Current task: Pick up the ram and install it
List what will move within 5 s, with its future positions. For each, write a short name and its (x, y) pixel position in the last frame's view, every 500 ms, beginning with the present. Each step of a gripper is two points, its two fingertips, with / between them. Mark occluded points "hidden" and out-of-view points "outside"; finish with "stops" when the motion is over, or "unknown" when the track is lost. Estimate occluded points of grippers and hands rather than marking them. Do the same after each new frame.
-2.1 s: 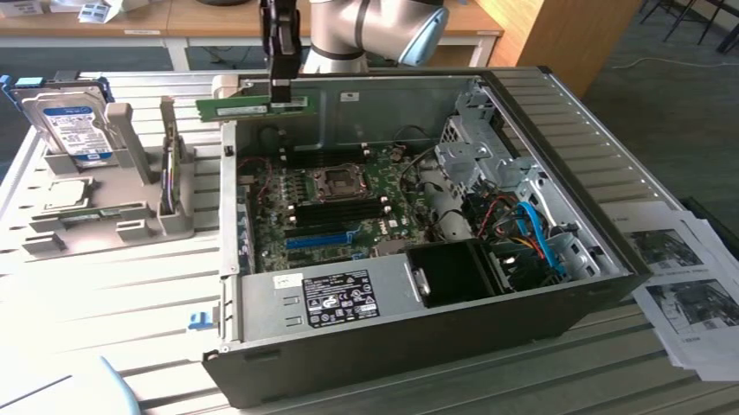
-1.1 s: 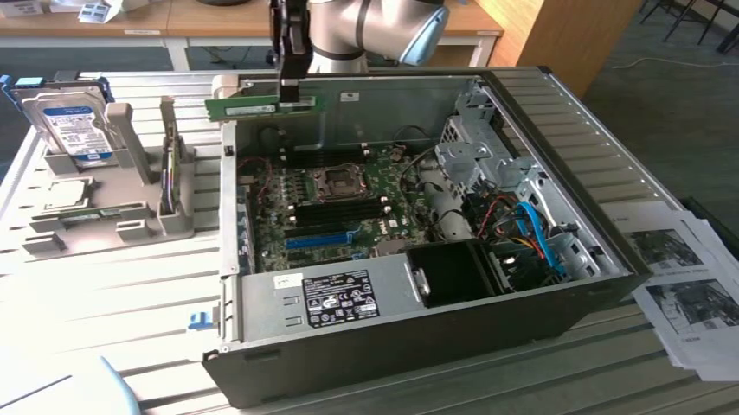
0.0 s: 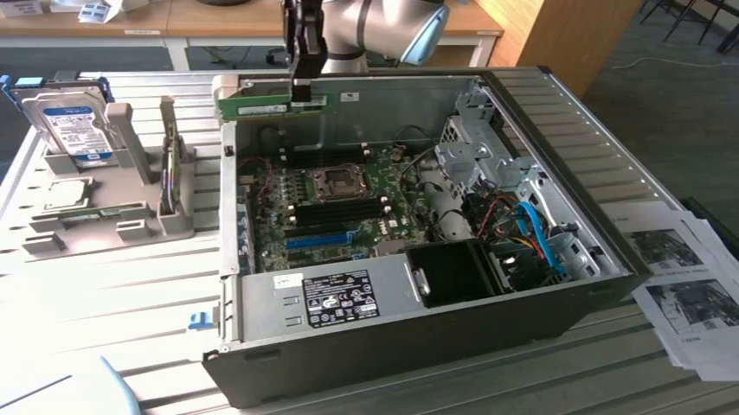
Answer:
green RAM stick: (276, 107) (286, 107) (297, 106) (306, 106) (309, 106) (313, 105) (317, 105) (320, 105) (321, 105) stops
black robot gripper: (301, 101)/(301, 98) (311, 101)/(311, 98) (320, 101)/(320, 97) (329, 100)/(329, 97) (333, 100)/(333, 97) (337, 100)/(337, 97) (341, 100)/(341, 97) (344, 100)/(344, 97) (345, 100)/(345, 97) (346, 100)/(346, 97) (352, 100)/(351, 96)

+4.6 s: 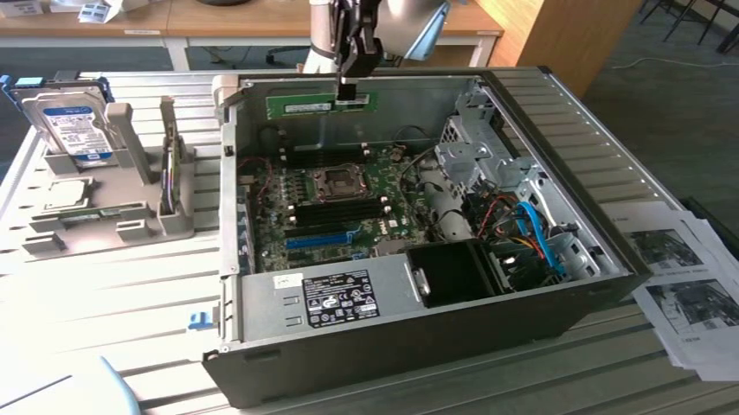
green RAM stick: (322, 105) (328, 105) (332, 105) (333, 105) (334, 106) (333, 110) (333, 113) (333, 117) (332, 120) stops
black robot gripper: (346, 100)/(346, 97) (353, 100)/(352, 96) (357, 99)/(356, 96) (358, 100)/(357, 96) (358, 102)/(358, 98) (358, 105)/(358, 102) (357, 109)/(357, 105) (357, 112)/(357, 109) (357, 116)/(357, 112) stops

